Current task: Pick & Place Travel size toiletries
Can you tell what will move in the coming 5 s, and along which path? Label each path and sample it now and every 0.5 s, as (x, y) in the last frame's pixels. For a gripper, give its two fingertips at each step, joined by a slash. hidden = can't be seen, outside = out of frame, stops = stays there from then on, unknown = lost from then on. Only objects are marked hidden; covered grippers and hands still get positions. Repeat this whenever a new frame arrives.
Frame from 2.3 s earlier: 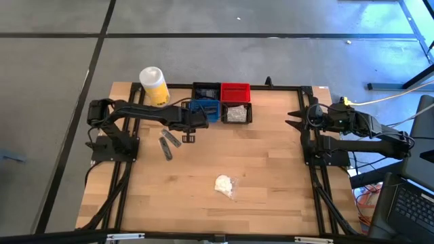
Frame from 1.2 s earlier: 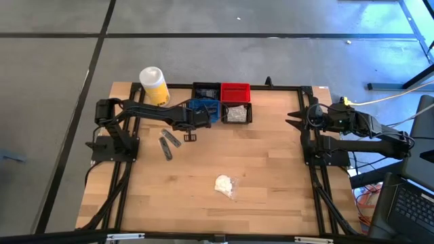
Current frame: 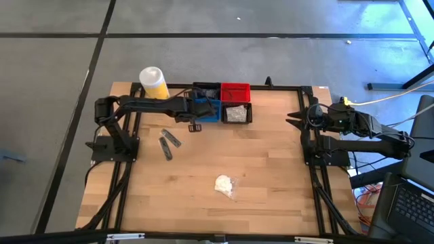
robot's left gripper: (196, 110)/(196, 110) (199, 111)/(199, 111) (198, 111)/(199, 111) (198, 111)/(198, 112) (193, 107)/(194, 112) (183, 129)/(183, 133) (185, 142)/(183, 146) (182, 142)/(182, 146) (181, 138)/(180, 141) (176, 141)/(176, 145) (180, 144)/(180, 147)

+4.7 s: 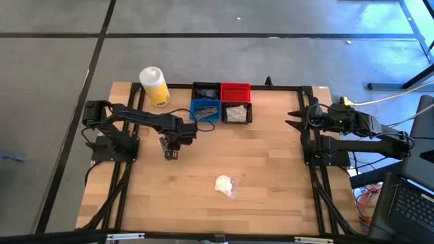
robot's left gripper: (177, 143)/(176, 147) (179, 144)/(179, 148) (182, 142)/(182, 146) (184, 140)/(184, 144) (183, 141)/(183, 144) (182, 144)/(182, 144) (180, 139)/(180, 139) (185, 130)/(185, 130) (192, 115)/(192, 115) (204, 111)/(204, 111) (209, 108)/(209, 108)

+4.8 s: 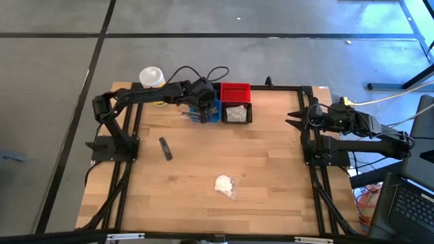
gray toiletry packet: (191, 116) (191, 115) (195, 117) (198, 117) (199, 116) (201, 116) (202, 116) stops
robot's left gripper: (211, 106)/(211, 106) (204, 110)/(204, 110) (187, 115)/(188, 120) (172, 121)/(173, 126) (175, 121)/(176, 124) (180, 119)/(181, 123) (189, 118)/(190, 122) (180, 118)/(180, 122) (174, 128)/(174, 132) (169, 149)/(167, 153) (173, 156)/(172, 160)

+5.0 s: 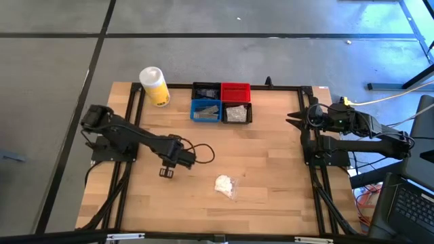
robot's left gripper: (173, 156)/(172, 160) (173, 156)/(173, 160) (172, 157)/(172, 160) (169, 156)/(169, 161) (175, 157)/(174, 161) (180, 155)/(179, 163) (182, 155)/(181, 164) (179, 158)/(178, 166) (175, 156)/(174, 163) (173, 155)/(172, 160) (171, 154)/(171, 154)

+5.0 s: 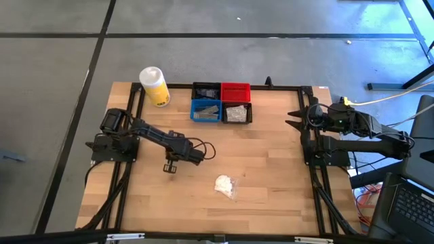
robot's left gripper: (171, 154)/(171, 154) (172, 152)/(172, 152) (184, 139)/(184, 140) (189, 125)/(189, 125) (192, 132)/(192, 133) (192, 135)/(190, 142) (190, 134)/(188, 142) (192, 134)/(189, 144) (193, 135)/(189, 146) (191, 137)/(187, 146) (190, 138)/(187, 145)

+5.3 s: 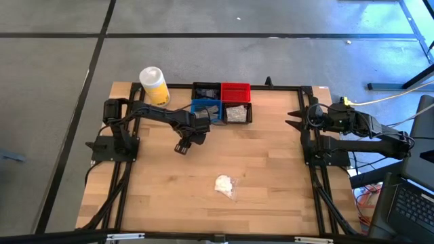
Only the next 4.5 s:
robot's left gripper: (190, 138)/(187, 144) (190, 139)/(188, 144) (190, 139)/(188, 144) (190, 139)/(188, 143) (192, 132)/(190, 137) (187, 132)/(186, 138) (184, 133)/(187, 138) (181, 128)/(189, 136) (182, 126)/(193, 131) (180, 131)/(191, 135)

